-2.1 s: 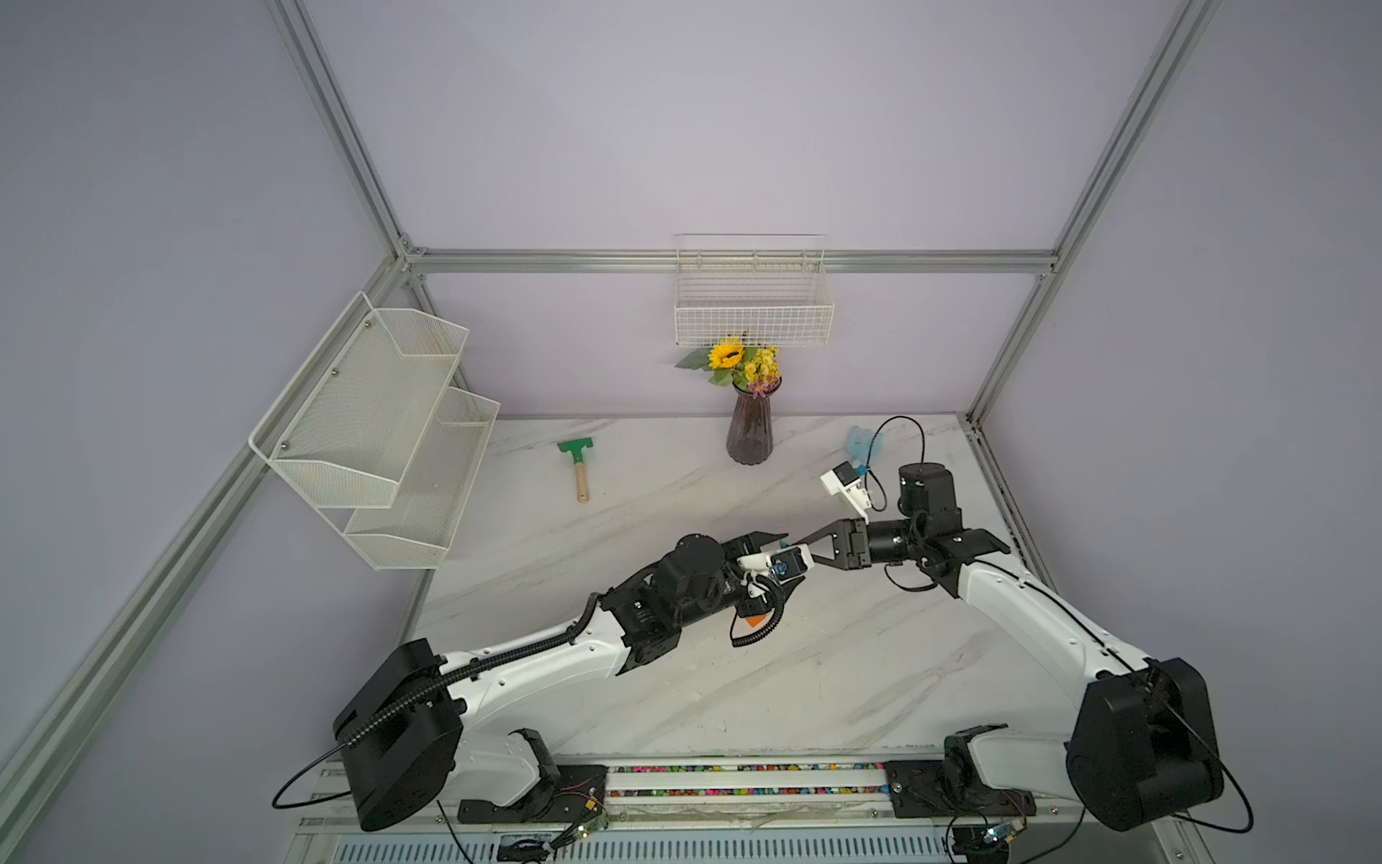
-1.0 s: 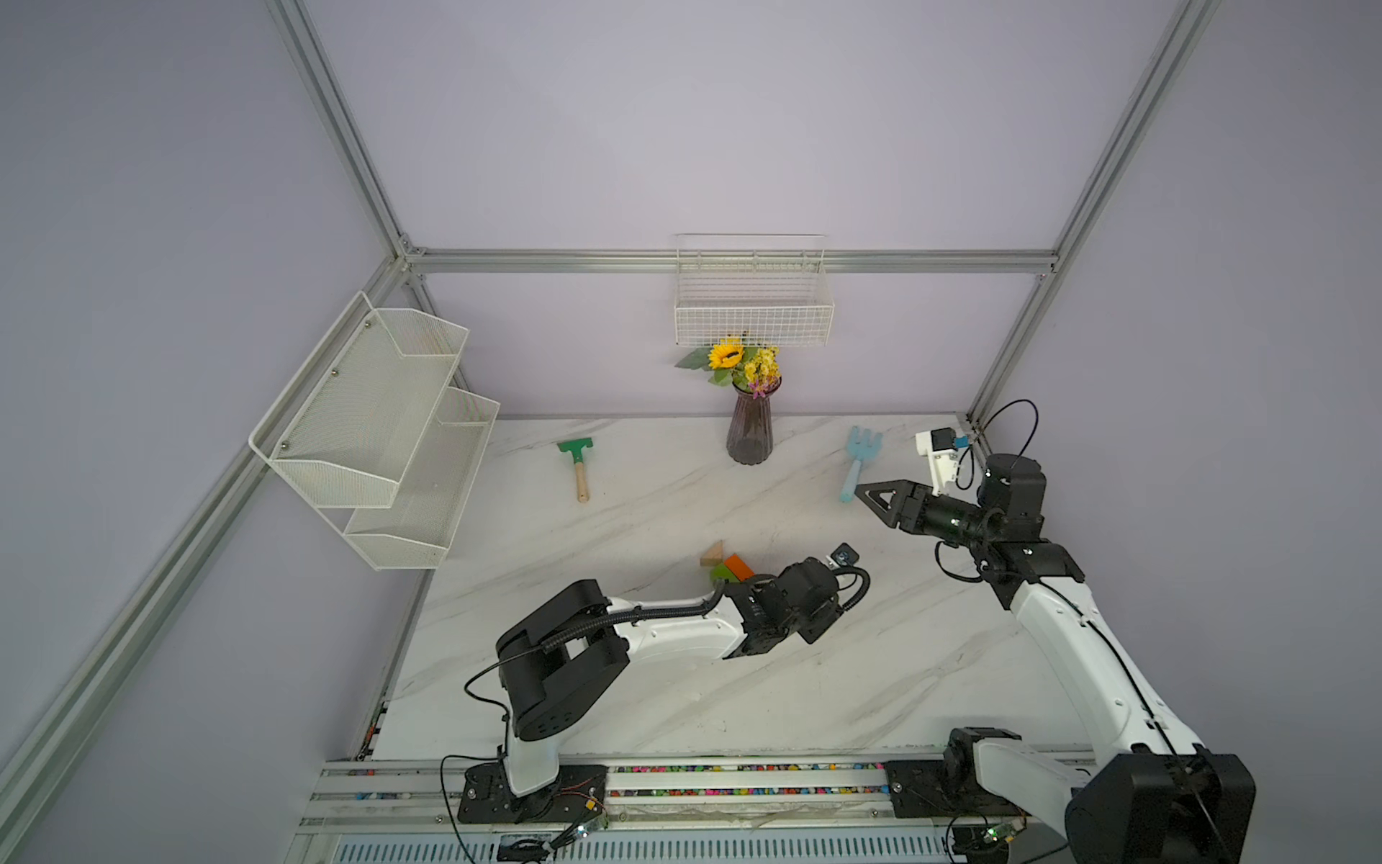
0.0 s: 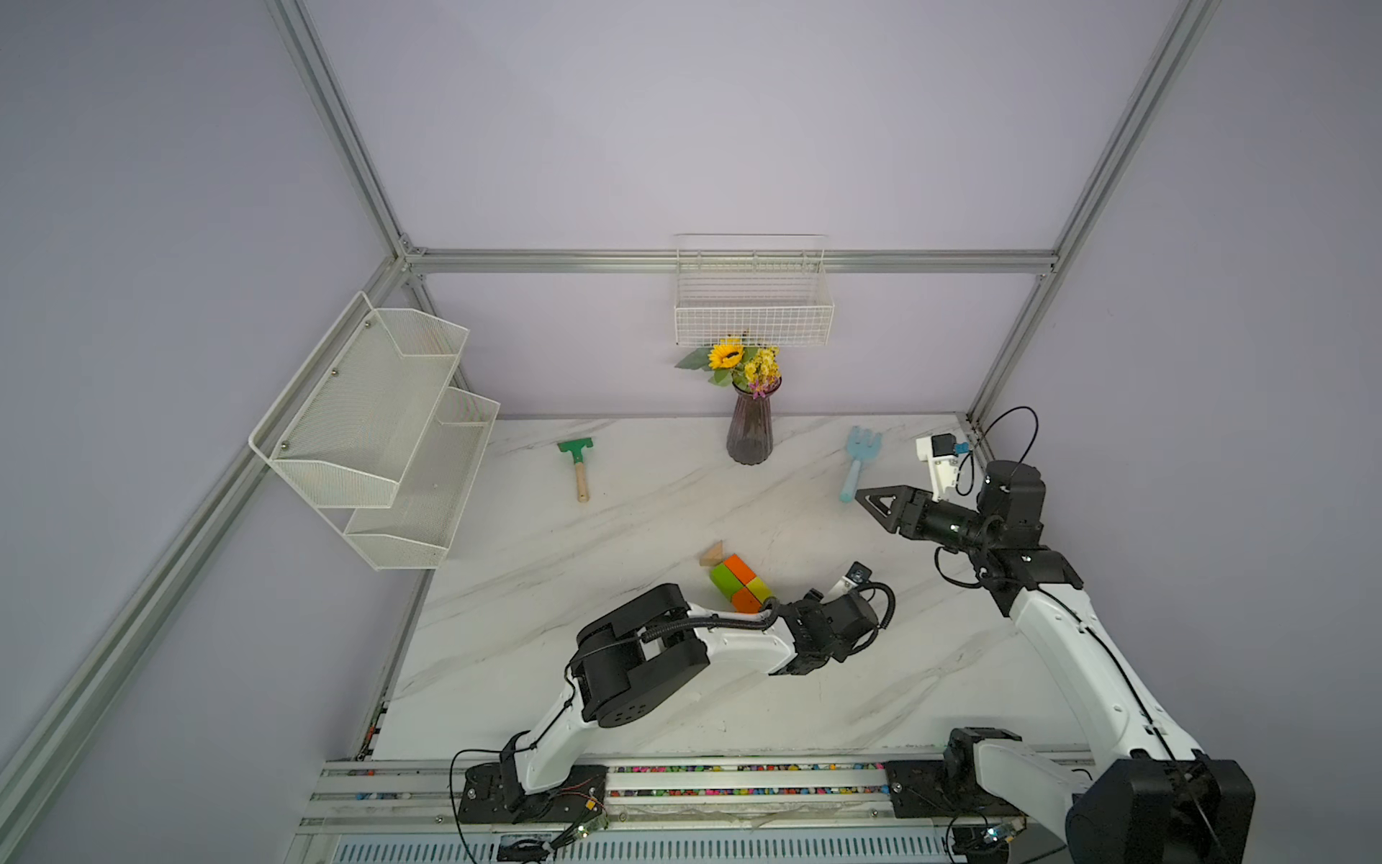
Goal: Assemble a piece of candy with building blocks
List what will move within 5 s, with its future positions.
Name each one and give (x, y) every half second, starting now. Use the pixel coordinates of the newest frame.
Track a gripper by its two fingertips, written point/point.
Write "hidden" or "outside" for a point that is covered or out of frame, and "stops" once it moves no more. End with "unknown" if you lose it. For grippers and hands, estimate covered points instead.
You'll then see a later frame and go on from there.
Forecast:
robot's left gripper: (824, 604)/(851, 623) (828, 605)/(856, 624) (818, 607)/(857, 635) (822, 562)/(874, 599) (713, 497)/(756, 510) (724, 523)/(726, 524) (725, 528)/(726, 529) (726, 529)/(727, 530) (715, 542)/(717, 542) stops
robot's right gripper: (858, 494)/(871, 496) (858, 494)/(871, 496) (858, 494)/(871, 496) (867, 494)/(882, 498) (821, 549)/(822, 550) (820, 586)/(821, 586) (816, 612)/(817, 612) (814, 582)/(815, 582) (824, 605)/(825, 605) (814, 615)/(815, 615) (817, 616)/(848, 619)

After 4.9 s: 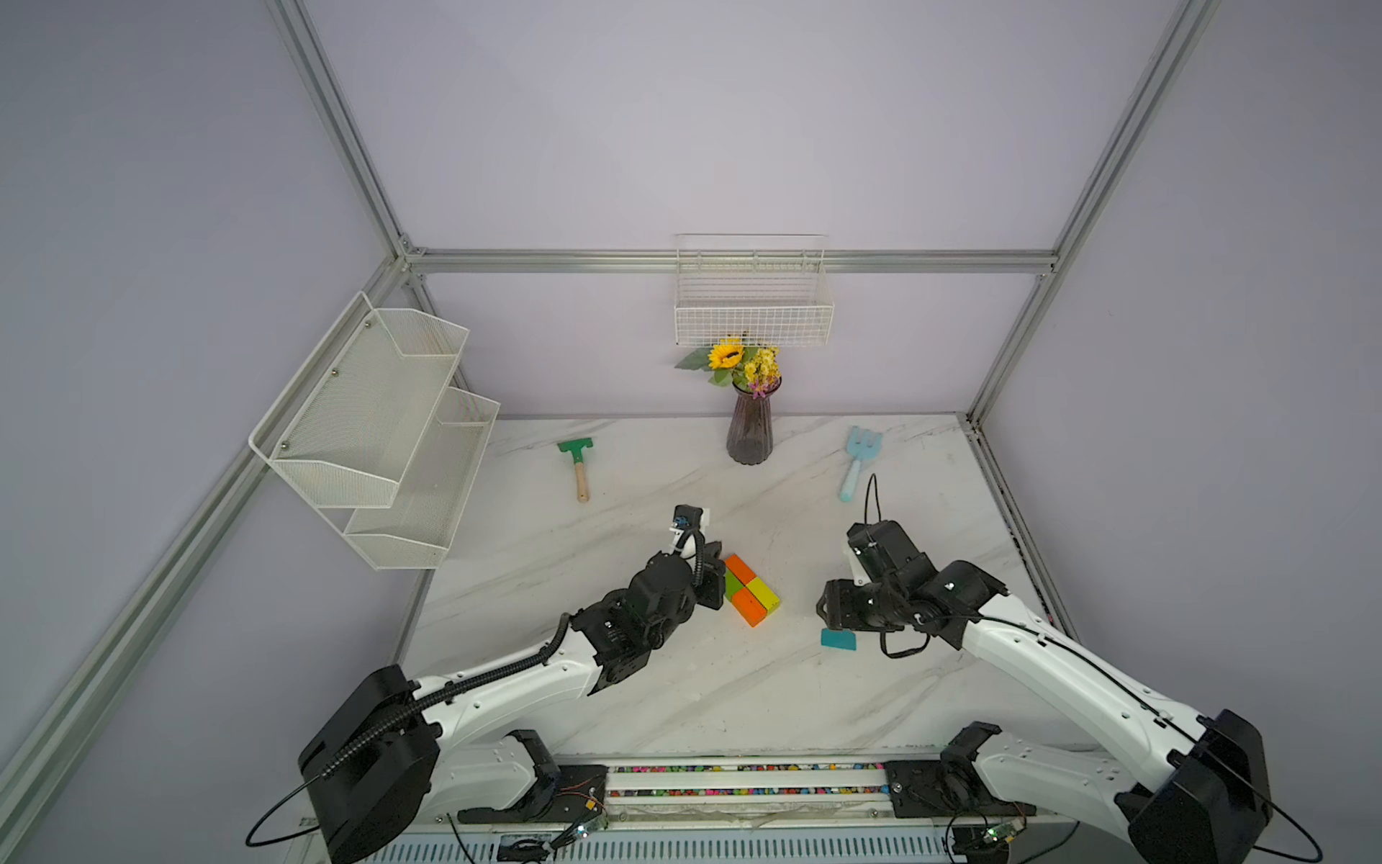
teal triangular block: (838, 637) (838, 637) hidden (838, 637) hidden hidden (842, 605) (842, 605) (848, 604) (857, 604) (867, 603)
robot's left gripper: (719, 545)/(720, 545) (746, 546)/(747, 546) (742, 554)/(744, 554) (740, 562)/(742, 563) (736, 567)/(737, 568) (736, 568)/(737, 568) (736, 569)/(737, 570) (738, 575)/(739, 575) stops
robot's right gripper: (817, 609)/(847, 611) (826, 585)/(856, 582) (806, 614)/(830, 615) (822, 606)/(856, 615) (823, 632)/(861, 639) (820, 646)/(849, 653) (833, 592)/(855, 599) (838, 567)/(866, 576) (833, 594)/(860, 603) (838, 594)/(853, 599) (855, 575)/(872, 574)

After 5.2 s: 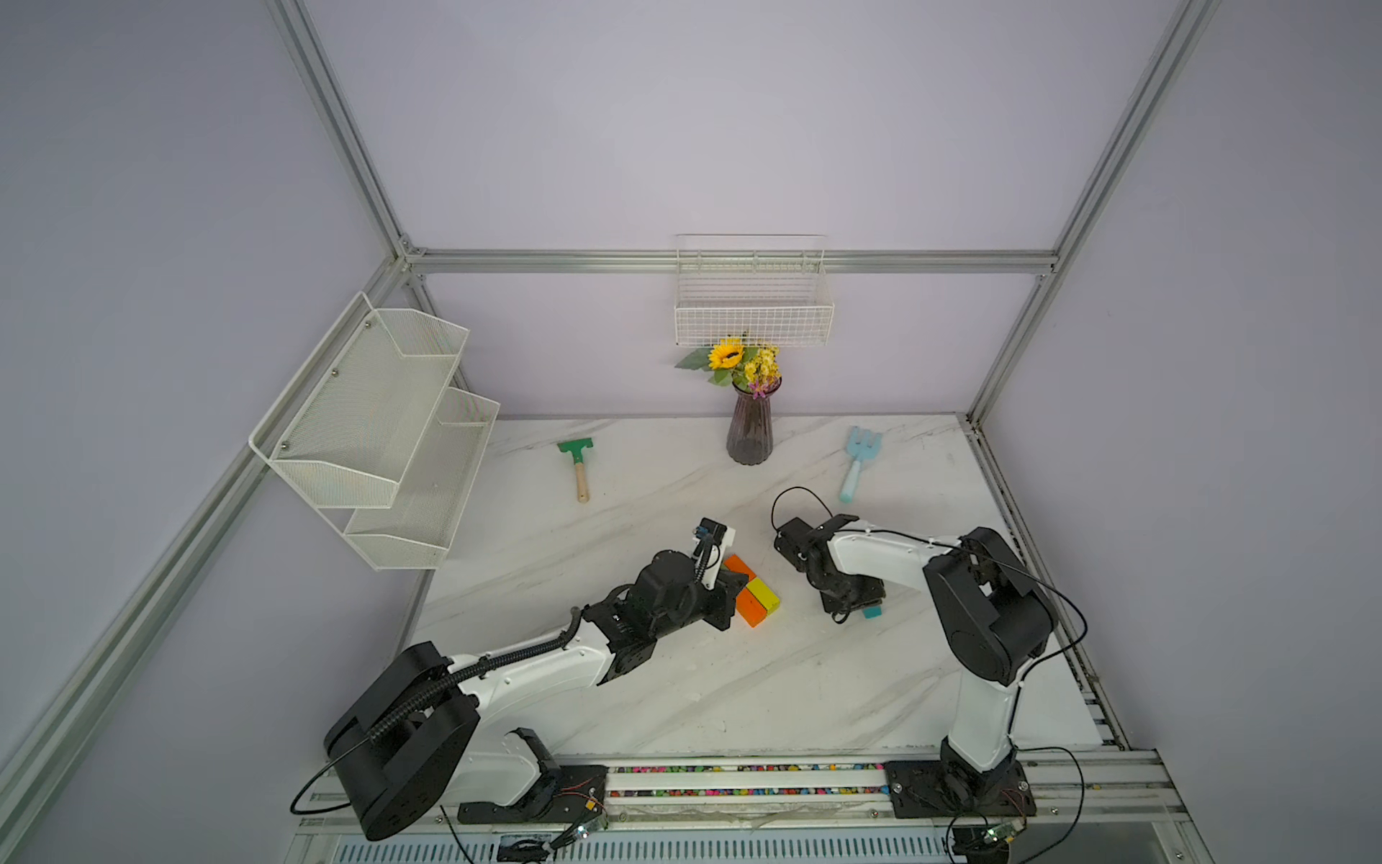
teal triangular block: (870, 603) (870, 603) (870, 603) (870, 603) (870, 603) (870, 603) (866, 597) (846, 571) (827, 545) (807, 547) (786, 557)
robot's left gripper: (746, 578)/(747, 578) (746, 578)/(748, 579) (746, 580)/(747, 581) (747, 582)/(748, 583) (752, 585)/(753, 585) (756, 584)/(757, 585) (756, 587)/(757, 588) (756, 588)/(757, 589) (690, 543)/(730, 560) (690, 544)/(736, 591) (749, 550)/(780, 610)
robot's right gripper: (863, 599)/(878, 595) (853, 598)/(879, 591) (837, 556)/(866, 560) (867, 584)/(893, 601) (874, 588)/(901, 603) (866, 593)/(893, 607) (856, 589)/(883, 600) (861, 592)/(879, 598) (834, 543)/(847, 547) (789, 556)/(791, 556) (774, 570)/(774, 570)

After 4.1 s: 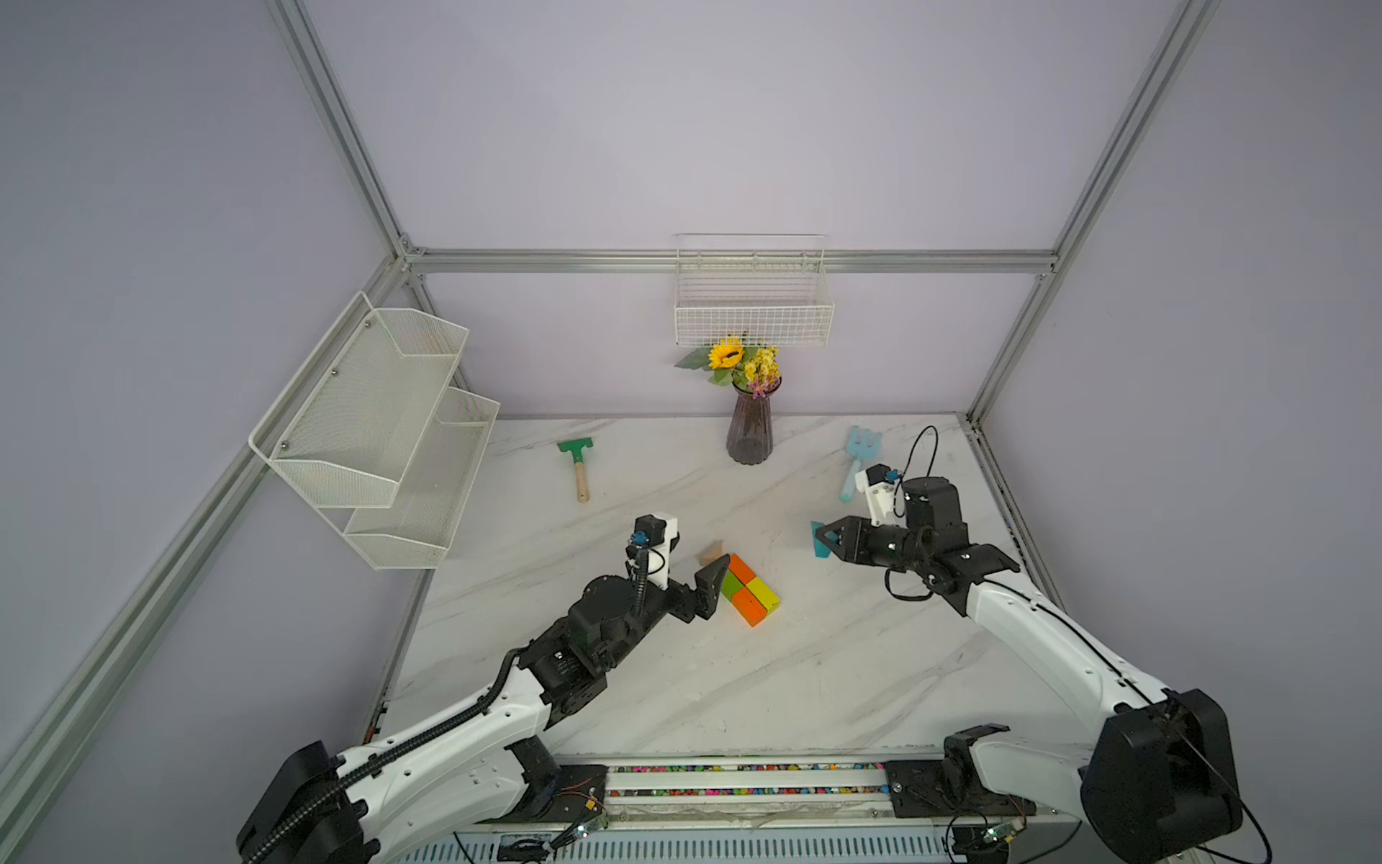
teal triangular block: (823, 540) (803, 549) (782, 559) (762, 568) (760, 568) hidden hidden hidden hidden hidden hidden
robot's left gripper: (681, 535)/(728, 558) (700, 546)/(741, 599) (753, 548)/(785, 609) (760, 547)/(792, 598) (762, 549)/(794, 599) (764, 554)/(786, 587) (766, 557)/(788, 589) (752, 563)/(786, 576) (798, 632)/(834, 628) (762, 656)/(794, 647) (758, 659)/(789, 648)
robot's right gripper: (817, 534)/(828, 536) (788, 559)/(789, 558) (774, 570)/(774, 569) (770, 567)/(769, 566) (769, 566)/(768, 565) (769, 568)/(768, 568) (767, 563)/(770, 560) (810, 473)/(835, 474) (821, 464)/(851, 464) (827, 468)/(858, 467) (832, 456)/(863, 455)

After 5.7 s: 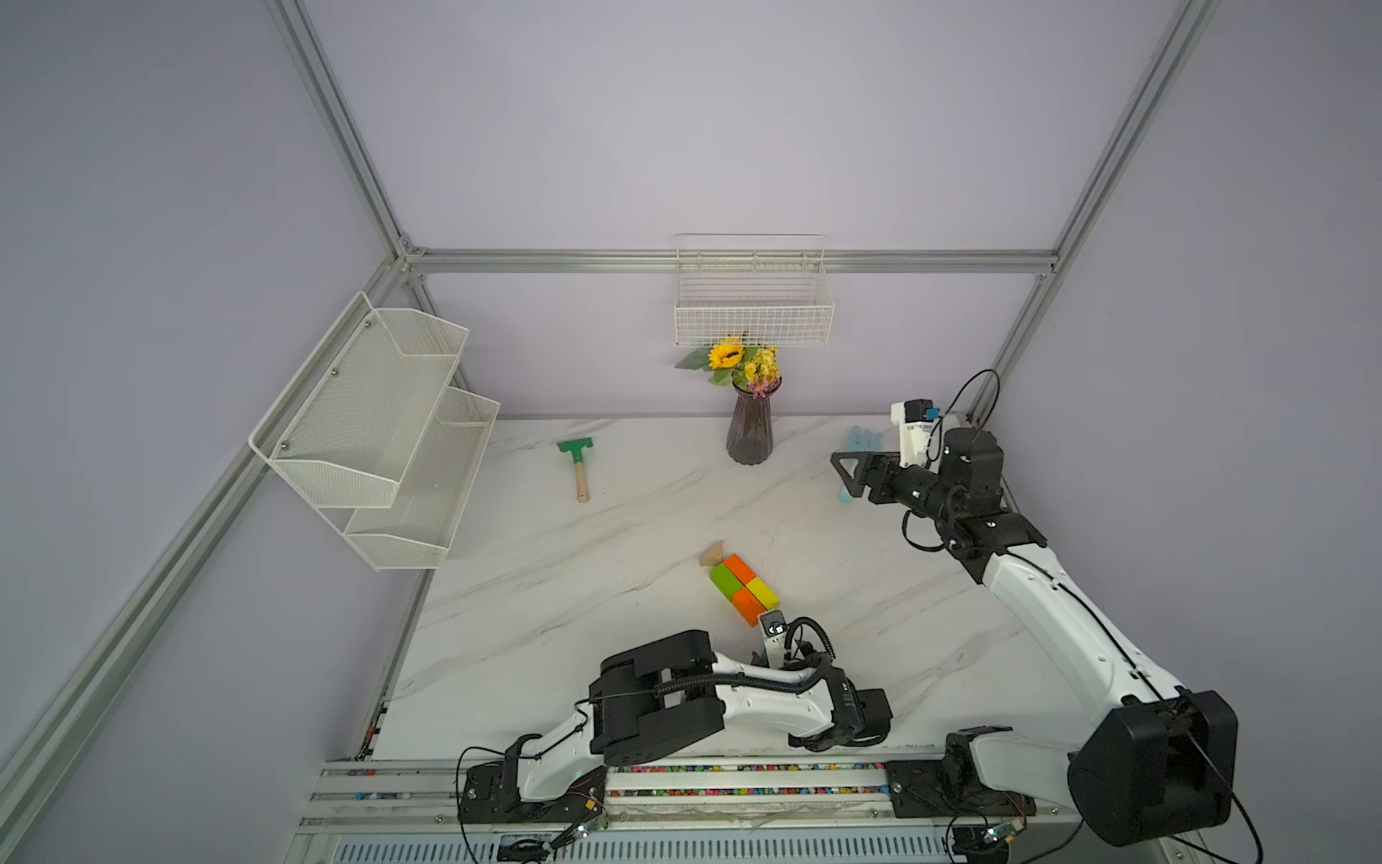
robot's left gripper: (758, 656)/(787, 645) (759, 665)/(807, 650) (774, 648)/(835, 645) (646, 583)/(671, 573) (579, 578)/(580, 578) (598, 542)/(599, 542) (592, 546)/(593, 545) stops
robot's right gripper: (833, 457)/(866, 457) (835, 458)/(868, 458) (845, 454)/(882, 455) (876, 481)/(877, 482) (848, 559)/(849, 559) (797, 641)/(798, 641) (788, 666)/(789, 666) (781, 653)/(782, 653) (777, 648)/(778, 648) (755, 645)/(756, 645) (740, 664)/(741, 664)

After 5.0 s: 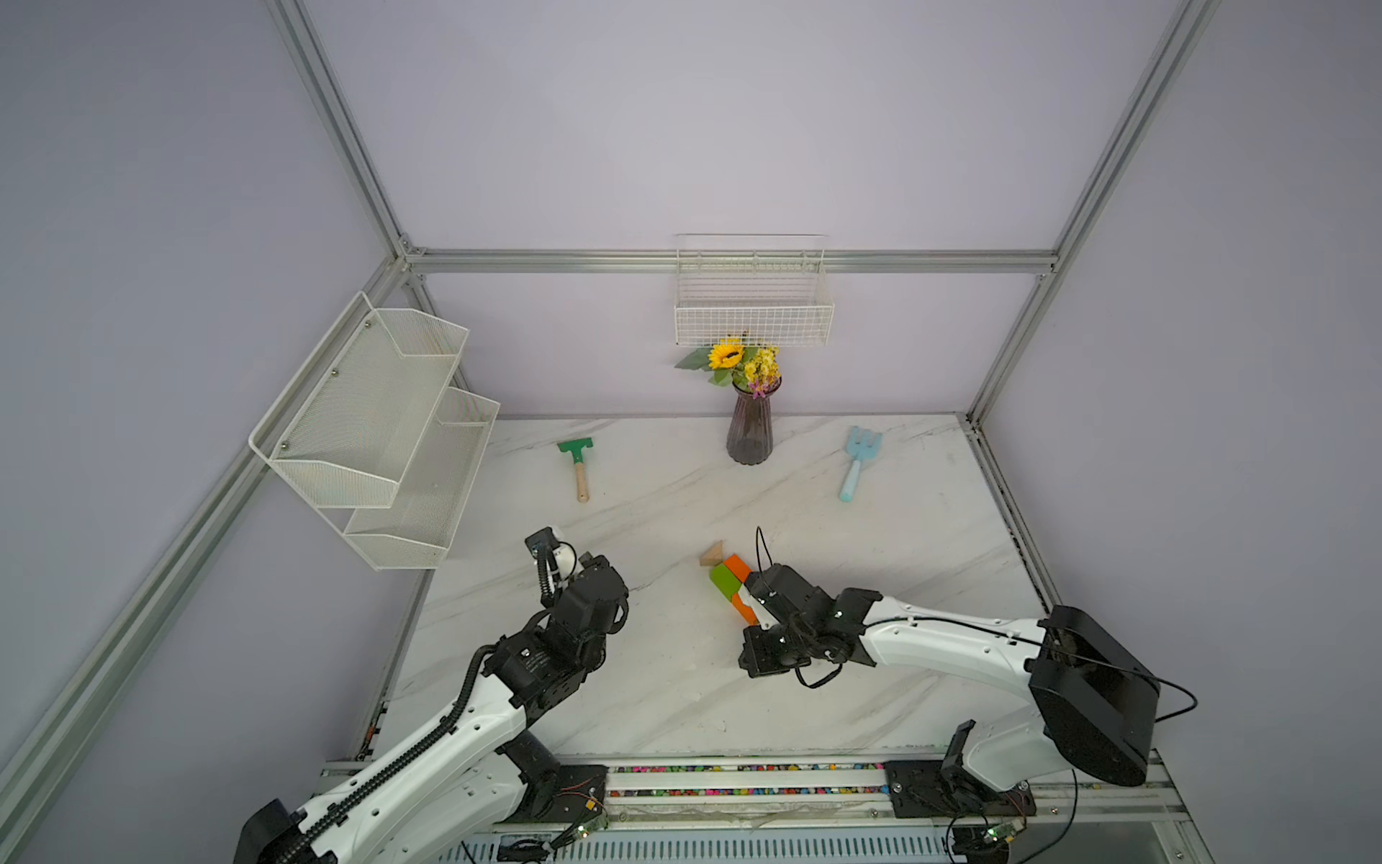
robot's right gripper: (740, 664)/(741, 664) (753, 659)/(754, 659) (762, 650)/(763, 649) (758, 638)/(759, 637) (758, 630)/(759, 630) (765, 625)/(767, 625) (808, 598)/(809, 598) (805, 652)/(807, 652) (785, 651)/(787, 651) stops

